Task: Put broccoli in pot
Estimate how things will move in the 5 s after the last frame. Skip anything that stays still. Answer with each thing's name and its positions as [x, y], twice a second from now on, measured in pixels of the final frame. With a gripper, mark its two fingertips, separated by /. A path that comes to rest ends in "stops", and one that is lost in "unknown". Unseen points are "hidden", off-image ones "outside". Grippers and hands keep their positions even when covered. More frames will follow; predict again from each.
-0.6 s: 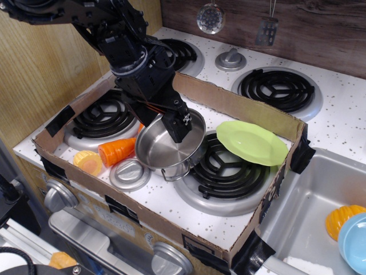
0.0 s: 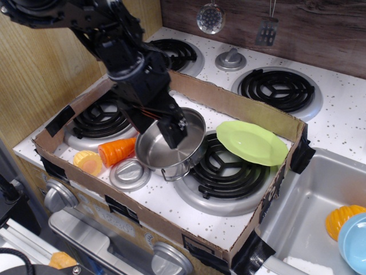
green toy broccoli: hidden hidden [140, 89] [140, 89] [142, 88] [146, 86] [142, 73] [134, 58] [143, 100] [158, 124] [158, 155]
black robot gripper: [142, 131]/[174, 147] [132, 113]/[159, 126] [121, 94]/[144, 105] [121, 85]/[142, 94] [128, 83]/[150, 94] [132, 88]/[141, 92] [124, 76]/[134, 81] [114, 60]/[125, 65] [124, 106]/[135, 109] [140, 127]/[155, 130] [145, 141]/[174, 146]

